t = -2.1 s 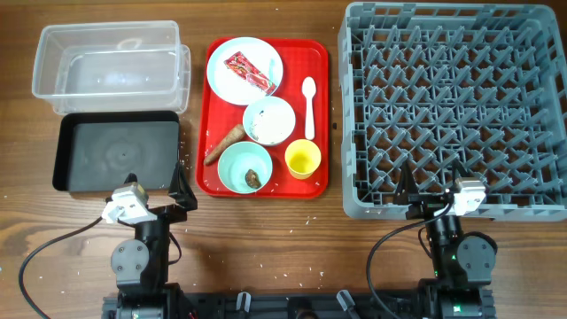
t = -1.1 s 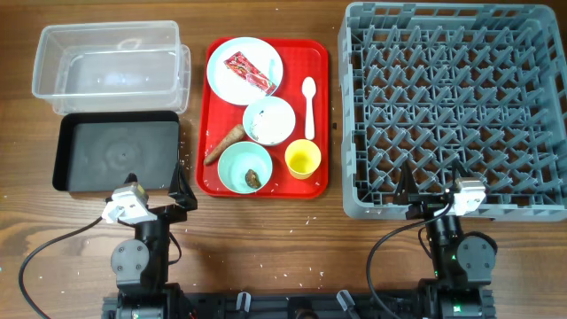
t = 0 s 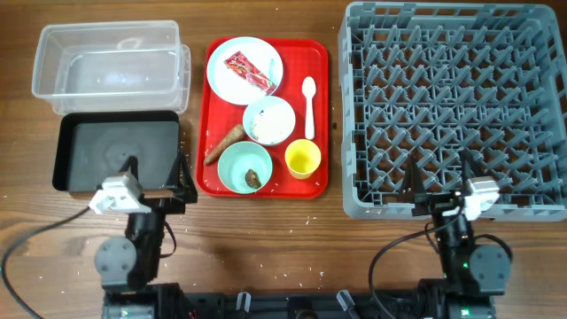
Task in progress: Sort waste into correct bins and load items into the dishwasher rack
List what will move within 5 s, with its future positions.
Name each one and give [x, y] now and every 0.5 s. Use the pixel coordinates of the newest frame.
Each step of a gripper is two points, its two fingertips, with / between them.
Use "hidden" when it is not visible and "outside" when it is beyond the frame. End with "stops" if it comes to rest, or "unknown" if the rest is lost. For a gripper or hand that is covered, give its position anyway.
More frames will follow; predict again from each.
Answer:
red snack wrapper: [250, 72] [250, 73] [251, 75] [252, 77] [210, 59] [145, 31] [140, 44] [144, 62] stops
crumpled white napkin: [245, 74] [246, 75] [247, 75] [248, 75] [202, 56] [134, 28] [131, 47] [138, 71] stops
robot's left gripper: [135, 156]/[180, 152] [161, 36]/[209, 41] [224, 38]/[258, 56] [234, 67]/[262, 84] [243, 63]/[243, 63] [133, 10]/[133, 10] [111, 50]/[150, 40] [220, 61]/[253, 60] [296, 104]/[315, 106] [287, 106]/[305, 107] [286, 114]/[286, 114]
robot's right gripper: [411, 155]/[462, 150] [410, 113]/[462, 109] [382, 118]/[423, 120] stops

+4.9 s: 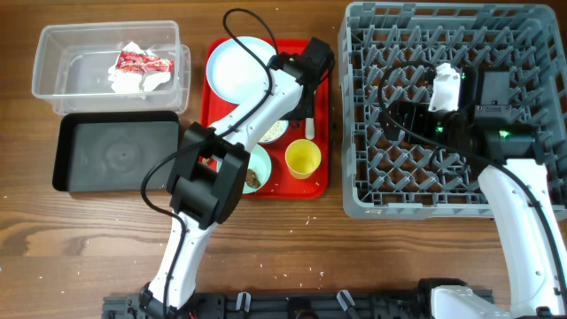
light blue bowl: [263, 120] [261, 111] [129, 113] [136, 142] [120, 115] [107, 108] [106, 116] [113, 105] [151, 95] [235, 78] hidden
white rice: [265, 125] [263, 116] [126, 118] [128, 151] [124, 156] stops
robot's left gripper: [283, 112]/[290, 112] [286, 107]/[286, 107] [153, 96]/[153, 96] [139, 124]/[139, 124] [112, 100]/[112, 100] [93, 95]/[93, 95] [98, 105]/[98, 105] [88, 92]/[88, 92] [150, 63]/[150, 63] [272, 64]/[272, 64] [248, 77]/[279, 81]

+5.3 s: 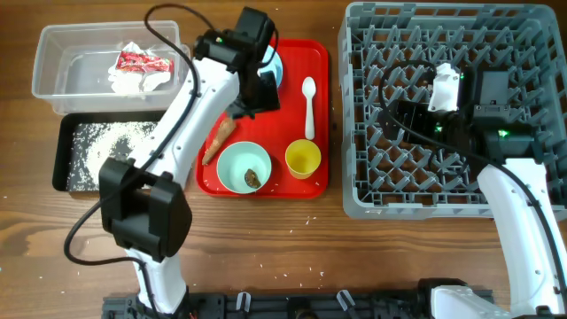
mint green bowl: [245, 167] [239, 159] [186, 131] [142, 132] [113, 127] [129, 113] [243, 133] [247, 138] [251, 142] stops
brown food scrap: [252, 179] [240, 168] [182, 139] [135, 138] [115, 153] [117, 164] [117, 164] [117, 164] [117, 164] hidden hidden
yellow cup: [303, 159] [303, 159] [303, 159] [303, 159] [303, 159] [303, 159] [303, 159] [305, 159] [305, 154] [300, 125] [293, 101]
robot's left gripper: [250, 110]/[273, 106] [261, 154]/[268, 152] [227, 114]/[227, 114] [144, 122]/[144, 122] [93, 115]/[93, 115] [115, 104]/[115, 104] [264, 132]/[264, 132] [261, 127]/[289, 130] [276, 141]/[300, 153] [303, 153]/[303, 153] [278, 94]/[278, 94]
robot's right gripper: [380, 116]/[420, 121] [380, 116]/[420, 122] [380, 114]/[420, 119] [380, 113]/[420, 118] [380, 113]/[420, 118] [380, 113]/[420, 118] [380, 113]/[420, 118] [380, 112]/[420, 116] [380, 111]/[420, 116] [380, 111]/[420, 117] [341, 89]/[359, 74]

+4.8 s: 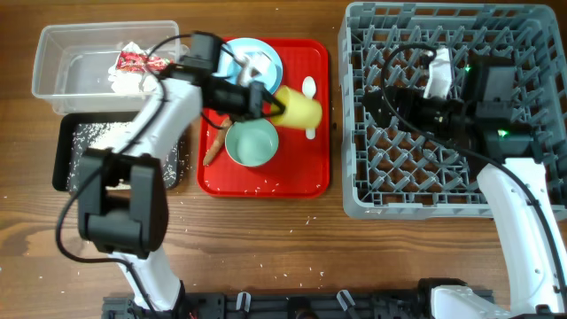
yellow cup: [297, 109] [288, 91] [295, 75] [309, 58] [308, 57] [306, 57] [303, 56] [300, 54] [286, 63] [309, 81] [311, 85]
robot's left gripper: [287, 111]/[287, 111] [283, 96]/[283, 96] [282, 97]/[282, 90] [274, 85]/[283, 75] [273, 28]/[299, 44] [293, 51]/[309, 64] [297, 55]/[307, 58] [311, 53]/[311, 53] [272, 52]/[272, 52] [308, 75]/[308, 75] [308, 74]/[308, 74]
robot's right gripper: [362, 98]/[395, 99] [291, 97]/[302, 81] [303, 83]/[308, 78] [344, 77]/[356, 79] [392, 105]/[426, 109] [393, 111]/[427, 117] [394, 107]/[429, 113] [394, 107]/[429, 112] [342, 88]/[359, 73] [312, 95]/[319, 68] [315, 98]/[315, 79]

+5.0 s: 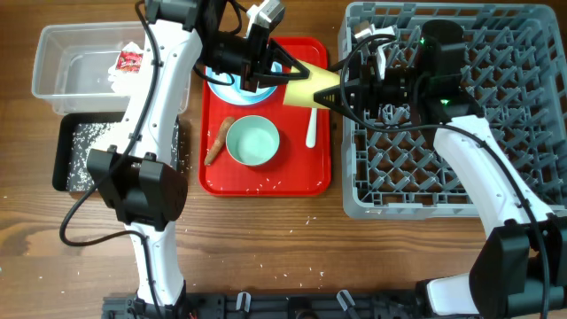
mint green bowl: [252, 140] [252, 140] [252, 140] [252, 140] [252, 140] [252, 140] [255, 137] [259, 134] hidden hidden [387, 29]
yellow cup: [311, 85] [336, 103] [393, 153] [400, 173] [403, 168] [400, 182] hidden hidden [402, 184] stops
robot's left gripper: [308, 74]/[308, 74] [307, 72]/[309, 68] [247, 49]/[264, 49] [239, 55]/[261, 55] [238, 56]/[261, 57] [235, 57]/[263, 58] [132, 58]/[168, 43] [123, 62]/[167, 43] stops
robot's right gripper: [315, 97]/[315, 79] [351, 74]/[354, 68] [392, 145]/[422, 153] [391, 165]/[419, 172] [397, 157]/[425, 164] [388, 144]/[433, 156] [270, 117]/[285, 118] [284, 135]/[284, 135] [428, 10]/[428, 10] [410, 9]/[410, 9] [385, 31]/[391, 27]

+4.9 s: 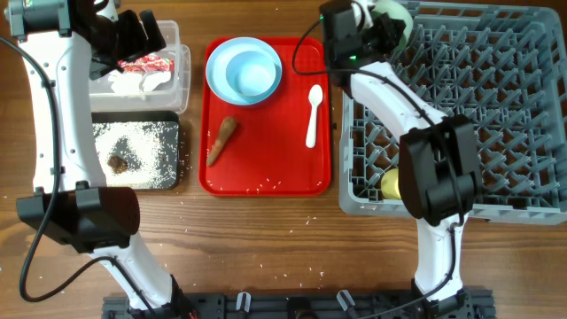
light blue plate: [245, 71] [245, 71] [245, 71] [243, 76] [247, 85] [252, 87] stops
light blue bowl: [252, 74] [252, 74] [252, 74] [254, 81] [257, 89] [260, 94] [261, 96] [279, 94] [380, 90] [425, 59] [411, 74]
mint green bowl: [390, 24] [376, 50] [371, 48] [371, 48] [371, 48] [371, 48] [371, 48] [371, 48] [371, 48] hidden [371, 48]
robot's right gripper: [402, 24]/[402, 24] [346, 38]/[376, 15] [253, 56]/[281, 54] [261, 83]/[274, 86] [284, 100]/[286, 100] [278, 84]/[299, 86] [282, 93]/[285, 94] [285, 98]/[285, 98] [439, 85]/[439, 85] [453, 59]/[453, 59] [420, 62]/[420, 62]

